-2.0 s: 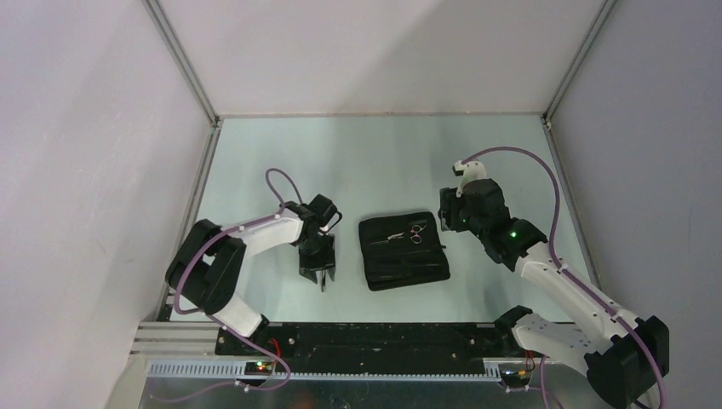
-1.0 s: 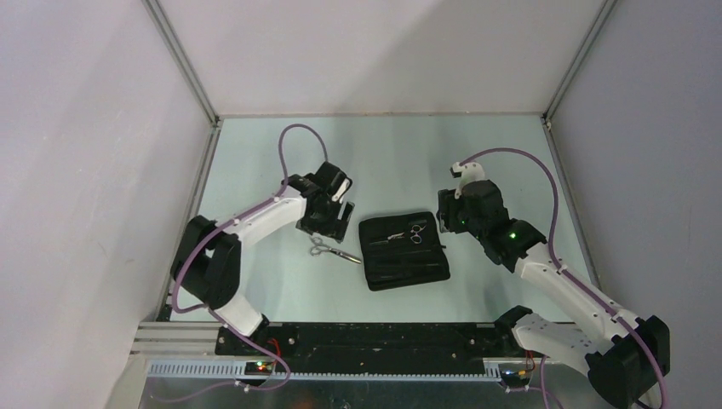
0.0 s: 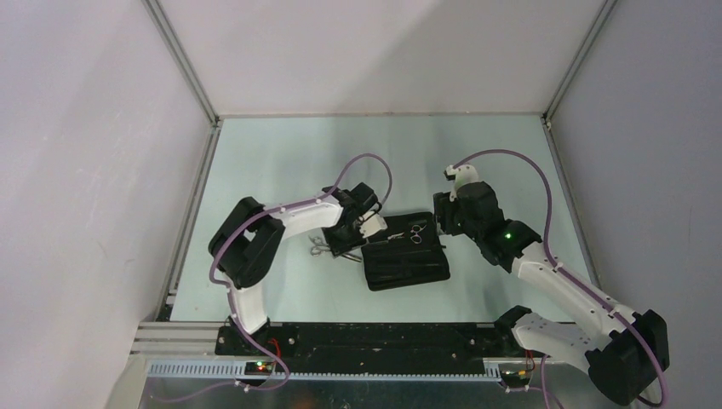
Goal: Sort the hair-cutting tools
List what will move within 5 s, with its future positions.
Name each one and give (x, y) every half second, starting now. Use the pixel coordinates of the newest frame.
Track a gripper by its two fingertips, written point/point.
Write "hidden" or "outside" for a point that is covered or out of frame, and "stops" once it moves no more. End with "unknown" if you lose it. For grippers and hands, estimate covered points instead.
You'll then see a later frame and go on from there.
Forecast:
silver hair scissors: (333, 250) (324, 240) (330, 233) (339, 228) (357, 227) (369, 228) (379, 225) (398, 205) (411, 207) stops
robot's left gripper: (330, 243)/(336, 256) (327, 238)/(330, 240) (334, 234)/(334, 234) (342, 223)/(342, 223) (363, 228)/(363, 228) (377, 224)/(377, 224) (365, 207)/(385, 221) (351, 197)/(374, 216) (376, 201)/(397, 227) (386, 202)/(400, 219) (396, 218)/(396, 218)
robot's right gripper: (434, 217)/(452, 212) (434, 218)/(452, 213) (431, 220)/(448, 215) (408, 218)/(425, 214) (385, 204)/(399, 204) (381, 204)/(389, 205) (387, 198)/(387, 198) (412, 176)/(412, 176) (429, 187)/(429, 187) (433, 192)/(433, 192) (432, 189)/(434, 194)

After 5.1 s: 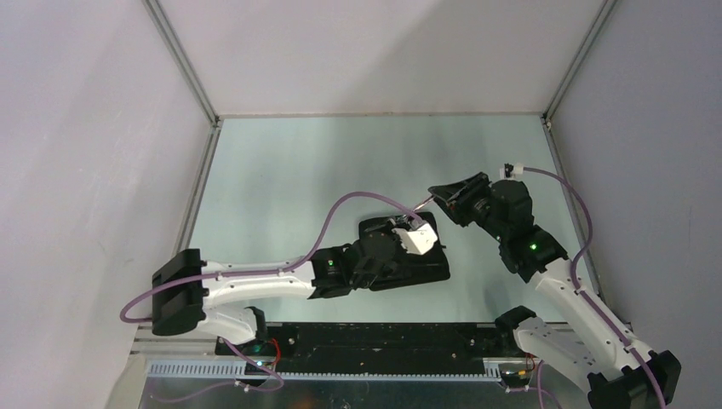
silver hair scissors: (412, 211) (395, 189) (405, 196) (407, 202) (404, 209) (399, 221) (390, 226) (367, 231) (350, 234) stops
robot's left gripper: (395, 218)/(395, 218) (381, 210)/(381, 210) (399, 223)/(399, 223) (400, 222)/(404, 227) (371, 200)/(393, 217) (393, 202)/(407, 217) (406, 216)/(410, 221) (390, 218)/(390, 218) (349, 235)/(350, 235) stops
robot's right gripper: (431, 188)/(434, 195) (439, 176)/(450, 182) (419, 176)/(425, 175) (419, 176)/(419, 176) (418, 189)/(418, 189) (414, 193)/(414, 193) (412, 195)/(412, 195) (422, 193)/(432, 197) (440, 215)/(452, 218) (435, 223)/(442, 224) (430, 225)/(430, 225)

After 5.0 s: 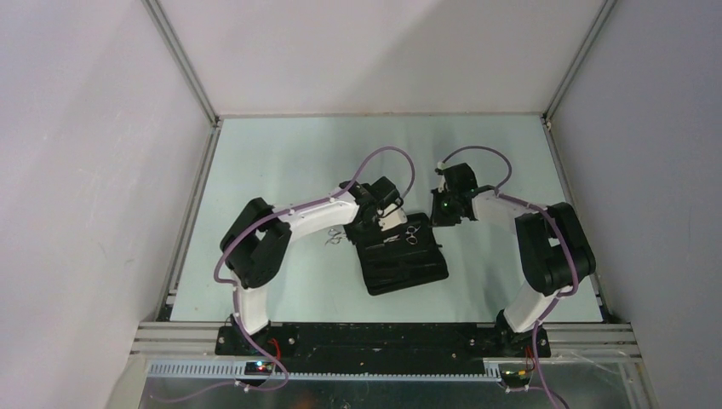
silver hair scissors: (347, 234) (345, 240) (345, 242) (350, 240) (337, 250) (336, 251) (336, 251) (336, 254) (346, 242) stops
robot's left gripper: (350, 236)/(350, 237) (346, 243)/(346, 243) (346, 245)/(347, 245) (352, 243)/(352, 243) (360, 230)/(367, 244) (346, 229)/(358, 243) (337, 246)/(344, 256) (340, 254)/(341, 255) (350, 241)/(350, 242) (346, 247)/(346, 248) (352, 243)/(353, 244)

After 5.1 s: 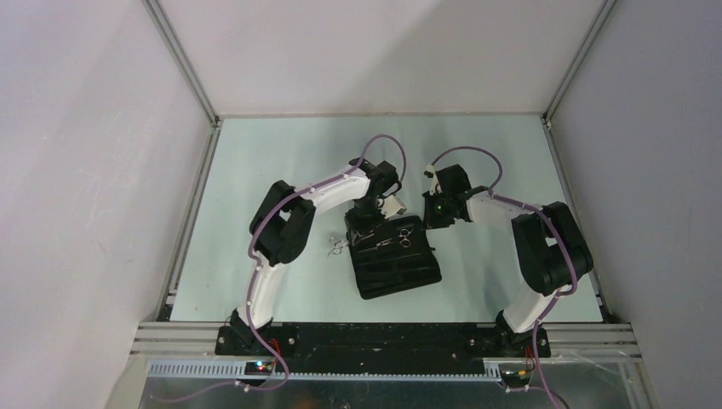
silver hair scissors: (350, 240) (362, 237) stops
robot's left gripper: (354, 242)/(355, 243) (365, 240)/(365, 241) (370, 238)/(371, 241) (365, 226)/(375, 241) (341, 245)/(352, 255) (340, 255)/(344, 258) (344, 254)/(344, 254) (350, 246)/(355, 251) stops

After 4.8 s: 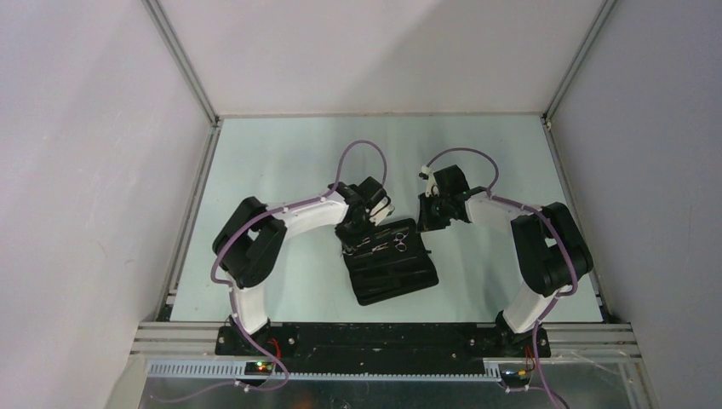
robot's left gripper: (350, 248)/(351, 250) (370, 246)/(370, 247) (365, 240)/(371, 247) (348, 235)/(355, 241) (351, 241)/(355, 245) (361, 242)/(361, 242) (361, 236)/(367, 243) (351, 223)/(369, 241) (293, 211)/(325, 221) (273, 230)/(306, 231) (272, 229)/(304, 227)
robot's right gripper: (417, 230)/(417, 230) (417, 230)/(417, 230) (417, 230)/(417, 230) (417, 230)/(417, 230) (417, 230)/(417, 230) (417, 230)/(417, 230) (416, 230)/(416, 230) (414, 218)/(423, 217) (414, 277)/(426, 272) (425, 312)/(436, 308) (383, 282)/(393, 276)

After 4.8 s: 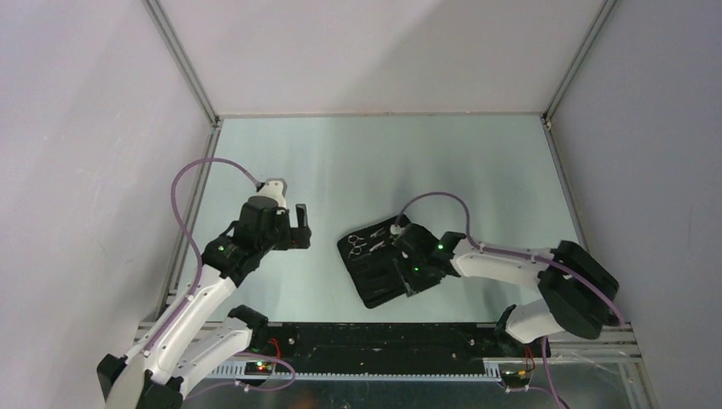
silver hair scissors: (365, 238) (355, 232) (355, 232) (355, 232) (382, 220) (406, 219) (408, 220) (408, 220) (407, 219) (398, 217) hidden
silver hair scissors: (384, 243) (374, 235) (373, 235) (373, 235) (388, 233) (400, 236) (400, 237) (400, 237) (400, 236) (396, 239) hidden
black zippered tool case: (387, 261) (377, 251) (377, 251) (377, 251) (379, 240) (384, 233) (387, 234) (387, 234) (385, 234) (380, 234) (377, 237)
robot's left gripper: (276, 231)/(308, 231) (270, 237)/(302, 230) (275, 243)/(306, 237) (275, 244)/(306, 240) (281, 244)/(312, 240) (300, 247)/(327, 238) (325, 239)/(346, 228) (340, 237)/(357, 227) (349, 236)/(352, 234) (355, 235)/(356, 234) (360, 237)/(361, 236)
robot's right gripper: (408, 294)/(417, 289) (357, 261)/(367, 253) (388, 198)/(398, 192) (392, 210)/(396, 206) (417, 223)/(417, 223) (418, 253)/(427, 253) (419, 224)/(431, 229) (411, 223)/(423, 229) (413, 223)/(420, 228) (403, 217)/(409, 220) (372, 228)/(377, 230)

